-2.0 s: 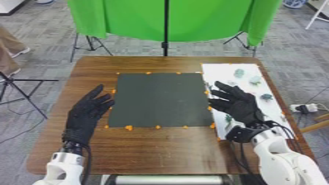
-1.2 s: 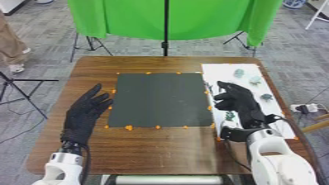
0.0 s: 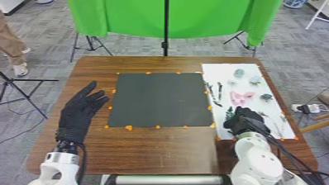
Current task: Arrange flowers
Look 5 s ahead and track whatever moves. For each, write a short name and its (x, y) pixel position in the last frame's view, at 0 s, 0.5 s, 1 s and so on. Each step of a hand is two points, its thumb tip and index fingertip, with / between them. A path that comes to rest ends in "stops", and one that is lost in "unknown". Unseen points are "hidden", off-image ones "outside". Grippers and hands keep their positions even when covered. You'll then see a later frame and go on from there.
leafy green sprig: (232, 122) hidden hidden hidden hidden hidden hidden (133, 112) stops
left robot hand: (107, 99)/(95, 83) (107, 98)/(94, 82) (104, 97)/(91, 81) (98, 89)/(85, 72) (100, 76)/(86, 58) (105, 70)/(93, 51) (106, 69)/(93, 50) (97, 77)/(83, 59) (90, 87)/(75, 70) stops
right robot hand: (225, 125)/(236, 111) (226, 124)/(232, 112) (217, 117)/(222, 106) (160, 101)/(162, 90) (127, 104)/(127, 93) (130, 105)/(130, 98) (127, 108)/(126, 98) (121, 103)/(127, 87) (187, 90)/(202, 73) (258, 105)/(274, 91) (272, 123)/(286, 111)

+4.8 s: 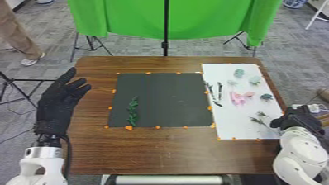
thin branched stem with tufts: (270, 123) (275, 120) (248, 116) (200, 111) (159, 110) (155, 112) stops
left robot hand: (90, 86)/(74, 69) (90, 87)/(74, 69) (88, 87)/(71, 70) (83, 89)/(67, 71) (80, 89)/(64, 72) (84, 88)/(67, 70) (89, 86)/(74, 68) (89, 88)/(73, 71) (88, 90)/(72, 73) stops
right robot hand: (271, 124)/(287, 112) (275, 122)/(284, 110) (248, 117)/(253, 106) (200, 110)/(202, 99) (160, 107)/(159, 97) (155, 109)/(154, 99) (153, 111)/(153, 101) (152, 98)/(158, 85) (161, 88)/(172, 73) (201, 90)/(212, 78) (202, 95)/(210, 85)

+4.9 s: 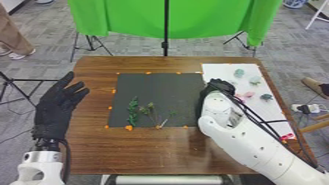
forked dark green stem: hidden (214, 95) hidden (218, 94) (221, 89) (215, 80) (189, 105) (181, 113) stops
right robot hand: (201, 95)/(209, 85) (207, 95)/(214, 86) (208, 94)/(214, 85) (211, 92)/(216, 83) (215, 87)/(221, 76) (209, 78)/(216, 66) (185, 99)/(189, 90) (178, 105)/(184, 93) (185, 102)/(194, 87) (217, 92)/(229, 78) (225, 98)/(232, 86)

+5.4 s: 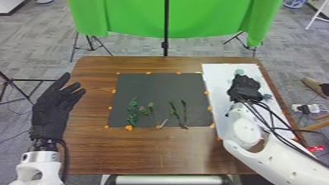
left robot hand: (84, 91)/(68, 75) (82, 79)/(66, 61) (81, 68)/(63, 48) (81, 67)/(63, 48) (76, 70)/(58, 51) (76, 87)/(58, 70) (77, 88)/(58, 71) (77, 88)/(58, 71) (76, 88)/(58, 71) (77, 88)/(58, 71) (80, 85)/(62, 68)
right robot hand: (229, 93)/(234, 82) (172, 101)/(172, 90) (115, 109)/(111, 98) (112, 106)/(107, 94) (111, 106)/(108, 89) (155, 72)/(164, 54) (236, 83)/(249, 69) (240, 91)/(252, 78) (236, 88)/(244, 76) (216, 84)/(220, 73) (146, 81)/(145, 70)

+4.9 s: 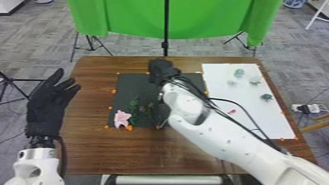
left robot hand: (80, 87)/(62, 70) (83, 77)/(65, 59) (85, 75)/(69, 57) (84, 79)/(67, 61) (80, 91)/(63, 75) (81, 93)/(63, 77) (82, 94)/(65, 78) (82, 95)/(64, 79) (82, 96)/(65, 80) (84, 94)/(67, 78) (87, 93)/(70, 77)
right robot hand: (151, 79)/(151, 67) (127, 90)/(124, 79) (129, 89)/(126, 75) (127, 89)/(129, 71) (175, 67)/(180, 55) (249, 85)/(265, 74) (256, 93)/(270, 82) (238, 87)/(248, 75) (193, 84)/(196, 72) (148, 93)/(148, 81) (141, 100)/(140, 88)

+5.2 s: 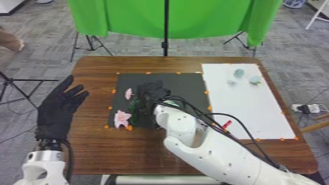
small pale blue flower: (232, 83) (232, 83) (232, 83) (232, 83) (232, 83) hidden hidden hidden hidden hidden (157, 113)
right robot hand: (141, 101)/(139, 89) (145, 91)/(147, 79) (150, 82)/(155, 69) (185, 73)/(192, 62) (228, 79)/(236, 66) (230, 84)/(234, 73) (210, 82)/(213, 70) (175, 91)/(176, 79) (171, 92)/(172, 80) (188, 82)/(193, 70) (202, 75)/(209, 63)

